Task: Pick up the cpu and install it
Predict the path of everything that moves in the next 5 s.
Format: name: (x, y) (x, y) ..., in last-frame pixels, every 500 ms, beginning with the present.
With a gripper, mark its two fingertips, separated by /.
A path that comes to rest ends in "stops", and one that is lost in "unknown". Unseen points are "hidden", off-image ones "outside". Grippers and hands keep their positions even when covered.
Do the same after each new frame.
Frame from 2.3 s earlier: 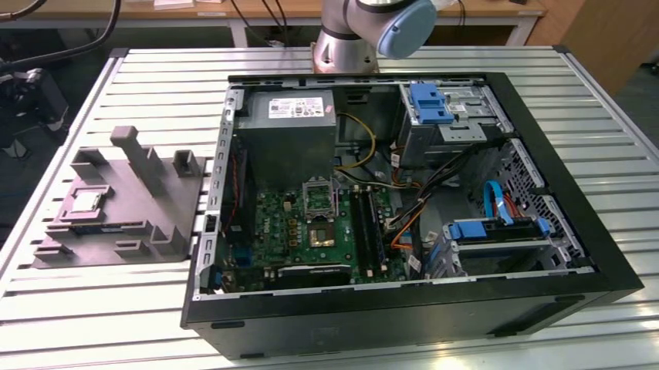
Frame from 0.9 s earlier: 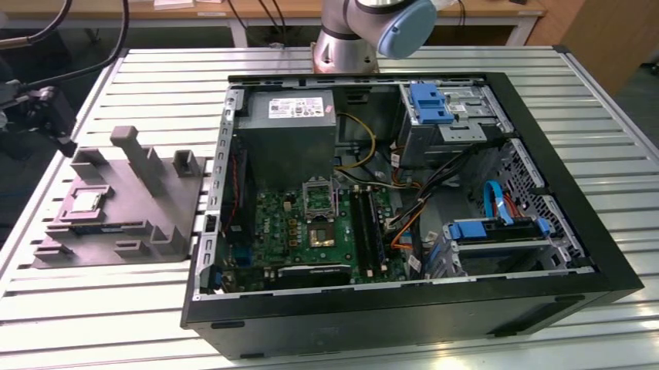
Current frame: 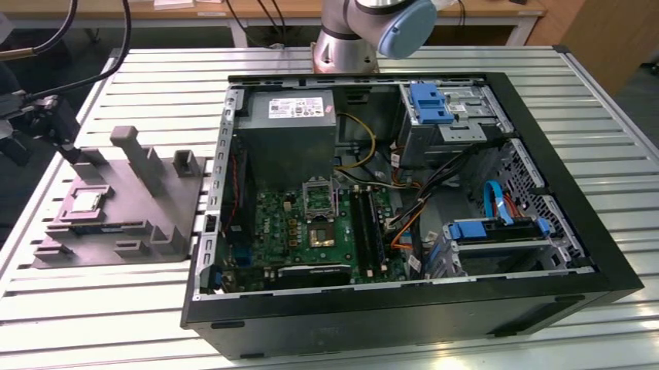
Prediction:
gripper: (79, 165)/(34, 168) (79, 165)/(34, 168) (79, 165)/(35, 168) (81, 167)/(37, 171) (84, 171)/(41, 174) (88, 175)/(45, 178) (91, 179)/(49, 183) (93, 185)/(52, 188) (97, 188)/(56, 191) (100, 192)/(59, 194) (103, 195)/(63, 198)

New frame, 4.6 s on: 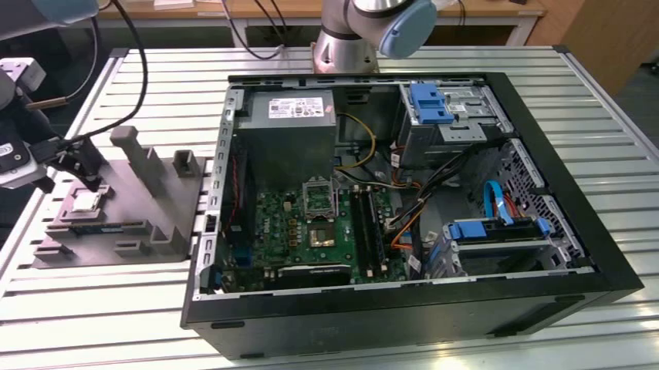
gripper: (100, 192)/(60, 195) (103, 196)/(64, 198) (105, 198)/(66, 201) (107, 201)/(68, 203) (108, 202)/(70, 205) stops

